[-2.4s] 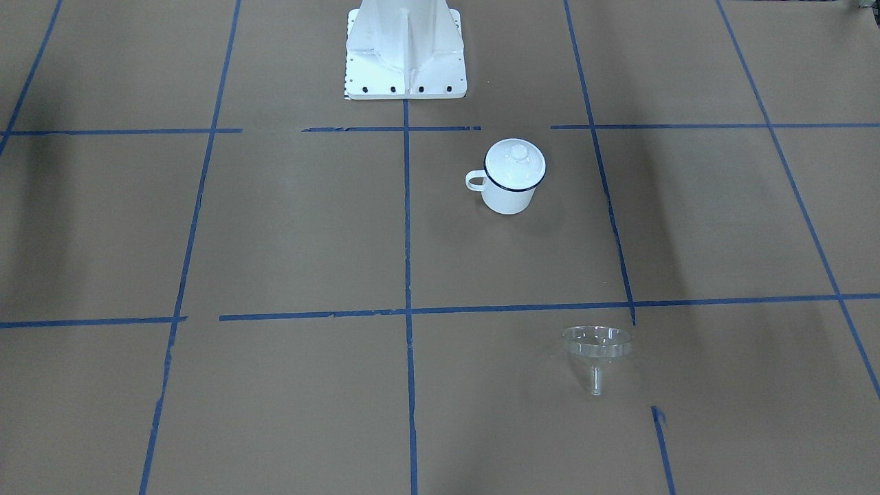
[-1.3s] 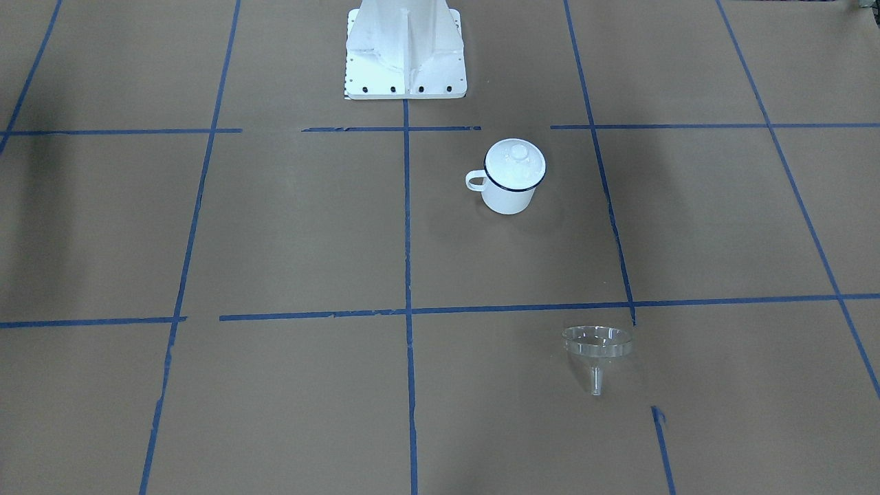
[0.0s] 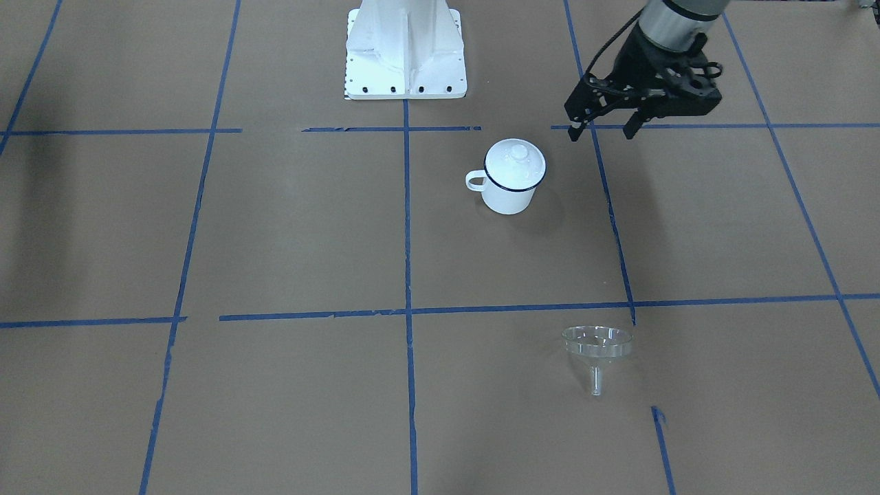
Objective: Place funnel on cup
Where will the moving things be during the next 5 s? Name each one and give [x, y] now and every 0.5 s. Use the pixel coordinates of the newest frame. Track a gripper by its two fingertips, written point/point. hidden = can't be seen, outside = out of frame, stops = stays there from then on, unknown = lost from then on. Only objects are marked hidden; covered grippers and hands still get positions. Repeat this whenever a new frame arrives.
white round lid: [516, 162] [516, 162] [516, 162] [516, 162] [516, 162] [516, 162] [516, 162] [516, 162] [516, 162] [520, 162] [534, 167]
robot's left gripper: [623, 137]/[572, 139] [555, 135]/[505, 139] [541, 145]/[493, 150] [537, 144]/[492, 149] [530, 146]/[497, 150] [532, 149]/[501, 152] [532, 149]/[502, 153] [533, 151]/[503, 155] [536, 155]/[508, 158] [531, 156]/[513, 158] [559, 151]/[540, 154]

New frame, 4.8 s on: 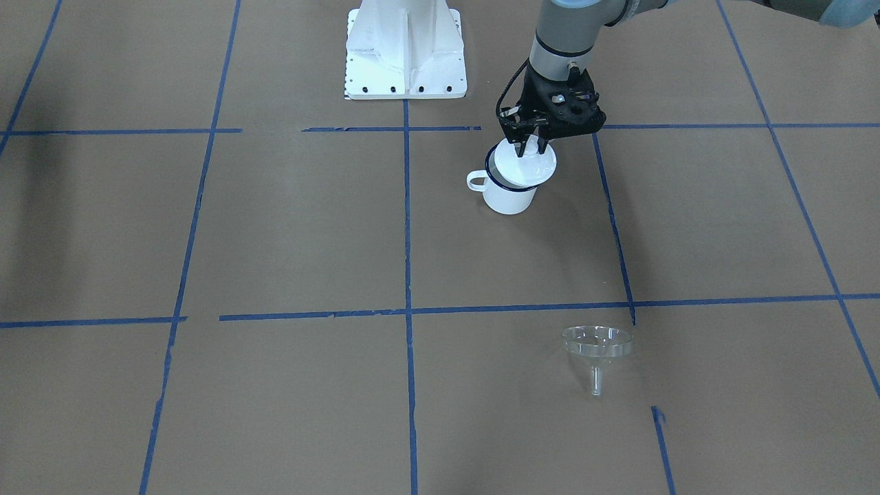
white round lid: [525, 161] [550, 177] [575, 193] [594, 207] [588, 212] [584, 215] stops
robot's left gripper: [541, 152]/[522, 155] [605, 151]/[584, 154] [631, 177]/[612, 180] [607, 196]/[590, 200] [600, 201]/[584, 204] [606, 204]/[576, 209] [626, 204]/[583, 213] [618, 233]/[583, 255] [605, 294]/[589, 330] [602, 322]/[592, 359] [597, 336]/[588, 367]

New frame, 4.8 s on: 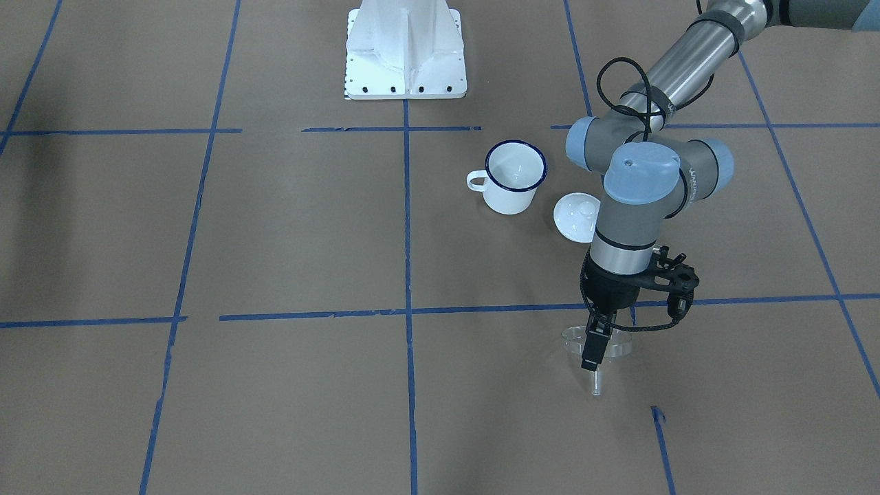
clear funnel: [597, 351] [602, 329] [606, 306] [600, 265] [579, 198] [559, 132] [544, 135] [529, 146] [522, 154] [519, 160] [518, 161]
robot's left gripper: [599, 331]/[589, 366] [593, 349]/[590, 360] [592, 341]/[591, 345] [595, 262]/[593, 266] [588, 171]/[585, 173] [530, 126]/[525, 128] [502, 128]/[498, 129] [501, 142]/[496, 143] [509, 142]/[486, 149] [519, 128]/[470, 140] [570, 148]/[512, 155]

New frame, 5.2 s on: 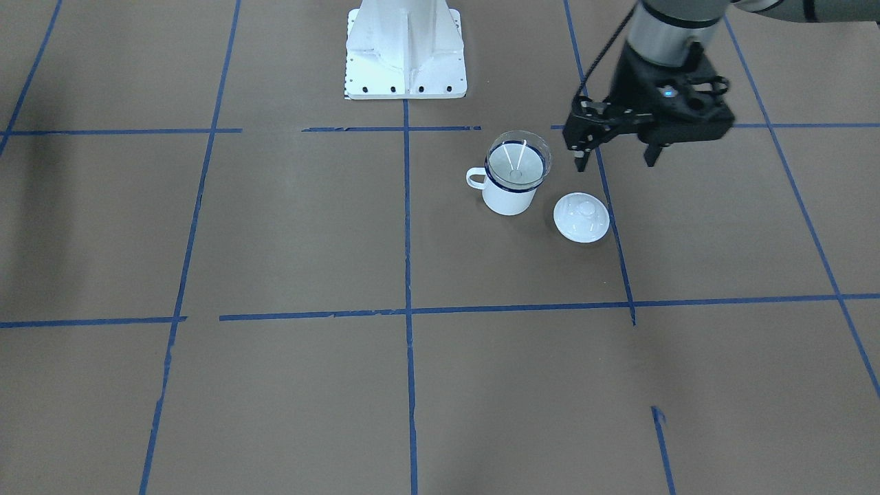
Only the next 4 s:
robot's left gripper: [643, 165]/[580, 169] [826, 187]/[758, 180] outside/[879, 203] outside outside outside outside stops

